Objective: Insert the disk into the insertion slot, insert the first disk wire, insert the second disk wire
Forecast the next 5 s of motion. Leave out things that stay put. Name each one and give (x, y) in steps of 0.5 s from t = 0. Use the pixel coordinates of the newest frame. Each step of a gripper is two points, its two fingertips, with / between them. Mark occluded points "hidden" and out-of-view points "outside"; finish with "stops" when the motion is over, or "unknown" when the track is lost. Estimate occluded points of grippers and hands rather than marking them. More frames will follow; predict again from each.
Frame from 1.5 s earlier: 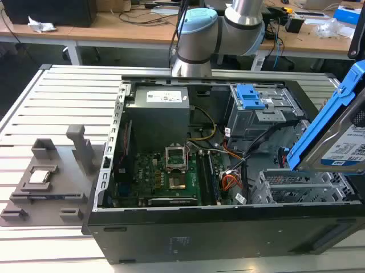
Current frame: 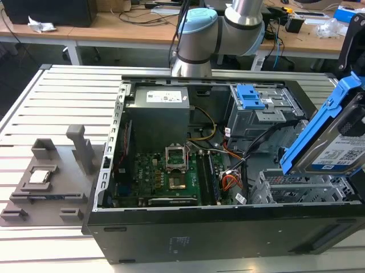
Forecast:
hard disk in blue caddy: (349, 130) (346, 134) (342, 137) (339, 140) (335, 143) (332, 146) (329, 145) (325, 145) (322, 145) (320, 145) (317, 148)
gripper: (338, 113)/(350, 129) (336, 116)/(348, 132) (333, 120)/(344, 136) (329, 125)/(341, 140) (327, 127)/(338, 142) (324, 129)/(334, 145) (320, 129)/(330, 144) (315, 128)/(324, 142) (313, 127)/(323, 142) (311, 129)/(321, 143) (310, 132)/(319, 146)

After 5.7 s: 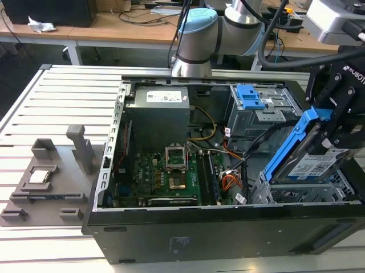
hard disk in blue caddy: (315, 151) (313, 153) (312, 155) (310, 157) (308, 160) (306, 162) (305, 163) (303, 165) (296, 177) (286, 196) (286, 196)
gripper: (308, 134)/(317, 148) (307, 136)/(316, 150) (306, 138)/(314, 152) (305, 140)/(313, 154) (303, 143)/(311, 157) (301, 145)/(309, 158) (300, 147)/(308, 160) (299, 148)/(307, 162) stops

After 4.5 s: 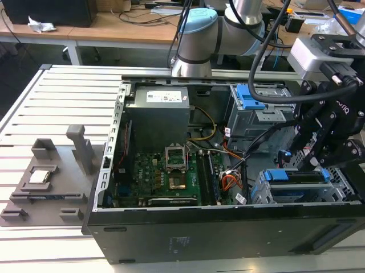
gripper: (298, 147)/(308, 164) (298, 147)/(307, 164) (302, 156)/(302, 156) (302, 156)/(302, 156) (305, 156)/(305, 157) (307, 159)/(307, 159) (306, 162)/(306, 162) stops

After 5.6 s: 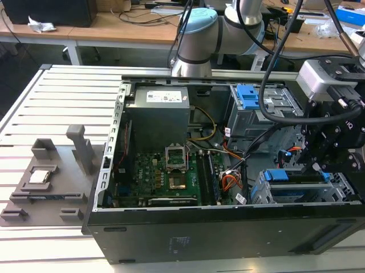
gripper: (305, 159)/(310, 169) (303, 151)/(312, 166) (303, 146)/(313, 161) (303, 147)/(315, 162) (308, 146)/(321, 160) (311, 145)/(325, 159) (313, 144)/(327, 158) (314, 144)/(329, 157) (313, 144)/(327, 157) (313, 144)/(327, 157) (317, 149)/(321, 152)

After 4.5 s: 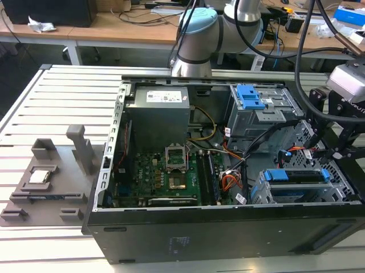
gripper: (313, 144)/(327, 157) (317, 149)/(321, 152) (317, 149)/(321, 152) (311, 150)/(315, 153) (309, 151)/(312, 154) (308, 153)/(312, 157) (308, 154)/(311, 156) (308, 153)/(311, 156) (308, 153)/(311, 156) (306, 150)/(308, 153) (310, 157)/(312, 160)

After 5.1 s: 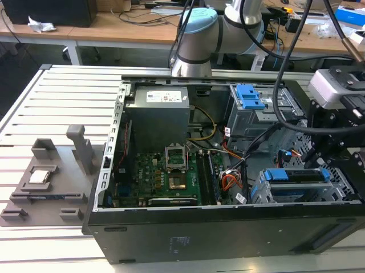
gripper: (311, 159)/(313, 162) (308, 160)/(310, 163) (308, 160)/(310, 164) (309, 161)/(310, 164) (309, 162)/(310, 165) (309, 163)/(310, 166) (309, 163)/(311, 166) (310, 163)/(311, 167) (310, 164)/(311, 168) stops

